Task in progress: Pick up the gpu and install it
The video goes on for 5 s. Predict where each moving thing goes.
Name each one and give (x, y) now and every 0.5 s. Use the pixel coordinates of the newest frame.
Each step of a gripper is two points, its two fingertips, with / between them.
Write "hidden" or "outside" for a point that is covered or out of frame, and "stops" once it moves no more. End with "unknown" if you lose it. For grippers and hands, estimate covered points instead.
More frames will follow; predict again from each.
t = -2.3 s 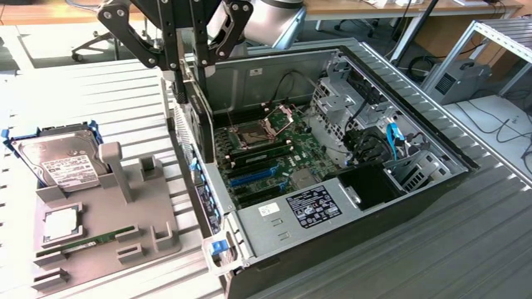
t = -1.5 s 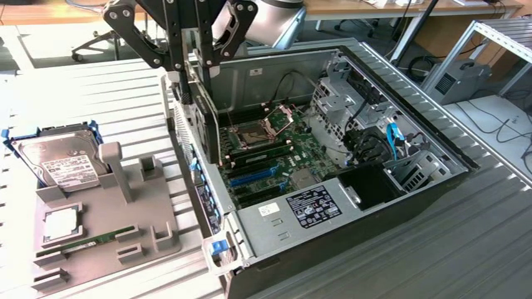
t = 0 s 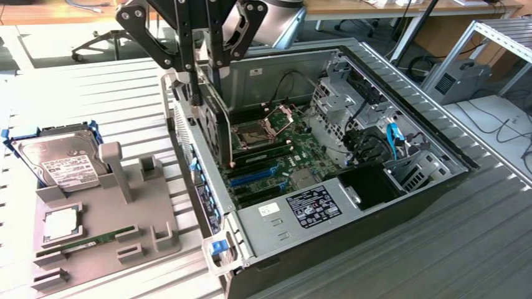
graphics card with black fan: (214, 117) (217, 117) (221, 117) (224, 117) (228, 117) (231, 117) (232, 117) (234, 117) (236, 117) (238, 117) (241, 116)
gripper: (214, 101)/(199, 103) (218, 101)/(203, 104) (222, 101)/(207, 104) (225, 102)/(210, 104) (228, 102)/(213, 105) (231, 102)/(216, 105) (234, 102)/(219, 105) (236, 102)/(221, 105) (238, 102)/(223, 105) (239, 102)/(225, 105) (242, 102)/(228, 105)

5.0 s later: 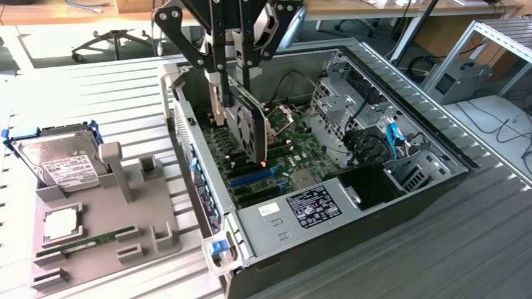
graphics card with black fan: (241, 116) (245, 116) (248, 116) (252, 115) (256, 115) (260, 115) (264, 115) (268, 115) (273, 115) (277, 114) (281, 114)
gripper: (242, 102)/(228, 105) (246, 102)/(231, 105) (249, 102)/(235, 105) (253, 102)/(239, 105) (257, 102)/(243, 105) (260, 102)/(246, 105) (264, 102)/(249, 105) (268, 102)/(254, 104) (272, 101)/(259, 104) (276, 101)/(262, 104) (281, 101)/(267, 104)

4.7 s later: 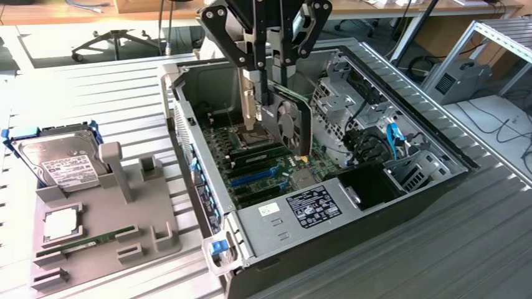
graphics card with black fan: (278, 114) (283, 113) (287, 113) (291, 112) (295, 112) (300, 111) (306, 110) (311, 110) (316, 109) (321, 108) (324, 108)
gripper: (278, 101)/(264, 104) (282, 101)/(268, 104) (286, 101)/(272, 104) (290, 100)/(277, 103) (294, 100)/(281, 103) (299, 100)/(286, 103) (304, 100)/(291, 102) (309, 99)/(296, 102) (314, 99)/(301, 101) (317, 98)/(305, 101) (321, 98)/(309, 101)

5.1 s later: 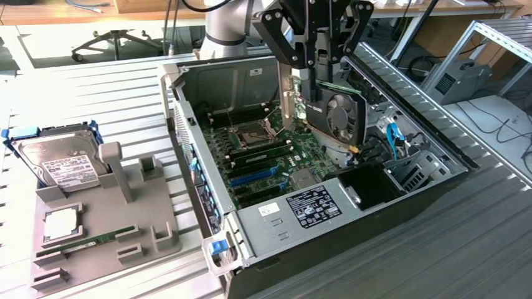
graphics card with black fan: (325, 108) (328, 108) (331, 108) (334, 107) (337, 107) (341, 106) (343, 106) (346, 106) (350, 106) stops
gripper: (321, 98)/(309, 101) (324, 98)/(312, 101) (327, 98)/(315, 101) (331, 98)/(319, 100) (334, 98)/(322, 100) (337, 97)/(325, 100) (340, 97)/(328, 100) (342, 97)/(331, 100) (346, 97)/(334, 99) (348, 97)/(336, 99) (350, 97)/(339, 99)

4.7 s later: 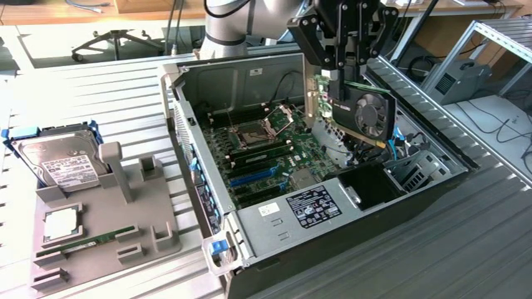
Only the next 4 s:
graphics card with black fan: (352, 106) (354, 106) (353, 107) (348, 106) (337, 103) (328, 98) (321, 94) (315, 91) (309, 87)
gripper: (349, 97)/(337, 99) (351, 97)/(340, 99) (350, 98)/(339, 101) (347, 98)/(336, 101) (338, 95)/(327, 97) (329, 90)/(319, 91) (322, 85)/(312, 87) (318, 81)/(308, 82) (313, 76)/(303, 77)

